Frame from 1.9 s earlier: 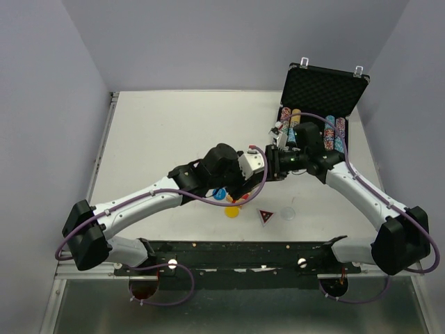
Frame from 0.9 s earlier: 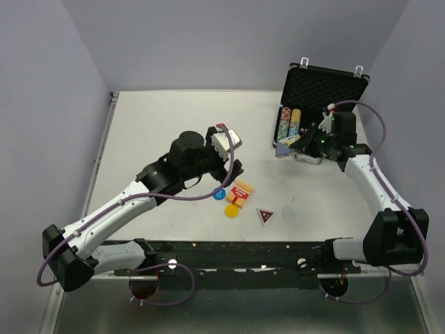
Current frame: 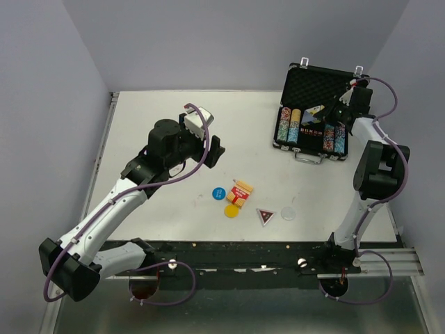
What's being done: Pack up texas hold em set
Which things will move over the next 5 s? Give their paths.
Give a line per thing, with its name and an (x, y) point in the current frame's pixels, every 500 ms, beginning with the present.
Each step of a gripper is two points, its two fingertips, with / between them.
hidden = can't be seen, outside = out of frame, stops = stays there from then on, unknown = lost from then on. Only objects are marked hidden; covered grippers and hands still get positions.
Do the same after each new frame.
robot's right gripper: (316, 116)/(318, 117) (318, 116)/(320, 117) (316, 120)/(318, 121) (314, 119)/(322, 124) (319, 121)/(328, 125) (321, 122)/(326, 124) (317, 122)/(321, 124) (313, 121)/(321, 124) (313, 118)/(322, 120) (311, 118)/(322, 121) (310, 114)/(320, 116)

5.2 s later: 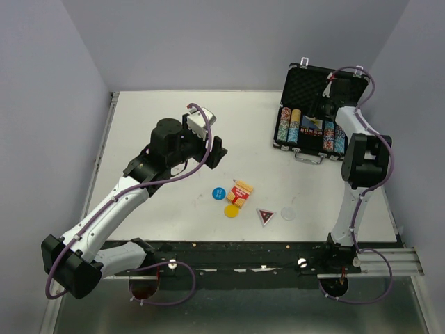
red and yellow card deck: (240, 193) (240, 193) (240, 193) (239, 194) (239, 195) (239, 195) (239, 195) (242, 189) (249, 180) (251, 182) (253, 181)
robot's left gripper: (208, 135)/(227, 150) (210, 140)/(230, 153) (228, 163)/(247, 175) (232, 181)/(251, 192) (231, 186)/(249, 197) (233, 187)/(250, 199) (234, 190)/(247, 198) (239, 178)/(251, 188) (242, 178)/(250, 194) (244, 175)/(251, 191) (245, 175)/(252, 192)
robot's right gripper: (308, 115)/(318, 117) (306, 129)/(316, 132) (307, 136)/(318, 140) (307, 138)/(318, 142) (307, 139)/(318, 143) (307, 139)/(318, 143) (307, 139)/(318, 143) (302, 137)/(313, 142) (275, 154)/(282, 159) (258, 169)/(264, 172) (248, 180)/(252, 181)

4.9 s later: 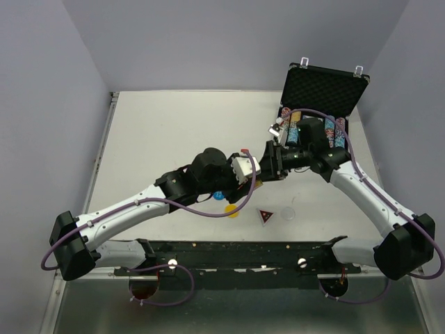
red and yellow card deck: (252, 182) (272, 165) (294, 144) (313, 128) (311, 132) (310, 136) (311, 137) stops
robot's left gripper: (245, 175)/(252, 192) (242, 169)/(252, 193) (224, 147)/(241, 168) (201, 136)/(223, 149) stops
robot's right gripper: (249, 178)/(254, 180) (250, 178)/(251, 178) (289, 138)/(292, 139) (314, 128)/(317, 130) (314, 134)/(316, 135) (310, 136)/(312, 137) (311, 136)/(321, 141) (320, 132)/(331, 136) (317, 139)/(324, 141) (318, 142)/(323, 143) (315, 143)/(319, 144)

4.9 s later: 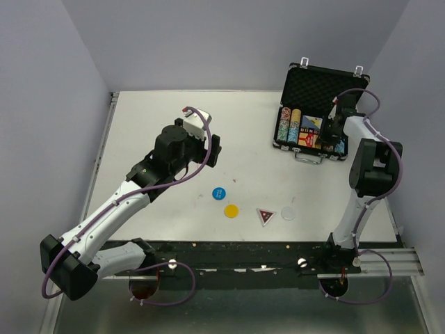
robot's left gripper: (198, 136)/(221, 147) (198, 136)/(221, 147) (198, 136)/(221, 147) (193, 134)/(216, 143) (178, 131)/(202, 137) stops
robot's right gripper: (315, 143)/(320, 144) (312, 142)/(320, 144) (311, 134)/(322, 136) (277, 156)/(288, 157) (239, 201)/(251, 198) (225, 209)/(237, 205) stops

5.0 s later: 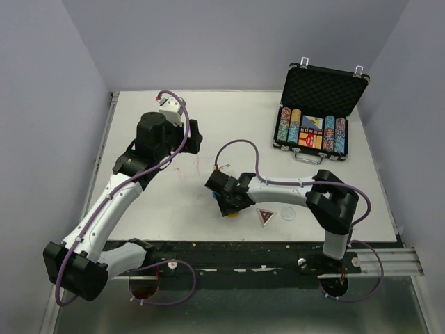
yellow round button: (232, 211) (247, 193) (284, 152) (305, 123) (306, 120) (307, 119) (307, 121) (307, 121) hidden (307, 121) (307, 121)
robot's left gripper: (178, 131)/(201, 136) (178, 131)/(201, 136) (177, 131)/(201, 137) (175, 131)/(199, 136) (175, 130)/(199, 135) (175, 130)/(199, 135) (175, 130)/(199, 135) (175, 130)/(199, 135) (171, 130)/(195, 133) (162, 128)/(186, 130) (162, 128)/(185, 130)
robot's right gripper: (227, 211)/(238, 207) (242, 193)/(253, 190) (280, 151)/(292, 151) (301, 124)/(311, 125) (302, 116)/(312, 118) (303, 117)/(314, 119) (302, 119)/(316, 121) (302, 124)/(317, 127) (269, 129)/(284, 129) (225, 173)/(238, 168) (215, 190)/(229, 183)

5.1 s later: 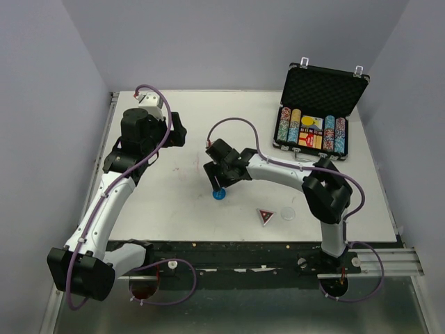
blue round button: (219, 193) (219, 193) (219, 193) (219, 193) (219, 193) (226, 186) (258, 157) (303, 132) (314, 125) (318, 124) (319, 123)
robot's right gripper: (215, 189)/(228, 182) (213, 194)/(226, 187) (214, 197)/(226, 190) (213, 197)/(225, 190) (214, 197)/(224, 191) (220, 191)/(230, 186) (256, 154)/(266, 152) (302, 128)/(312, 129) (311, 123)/(321, 124) (317, 123)/(326, 124) (314, 122)/(327, 124)

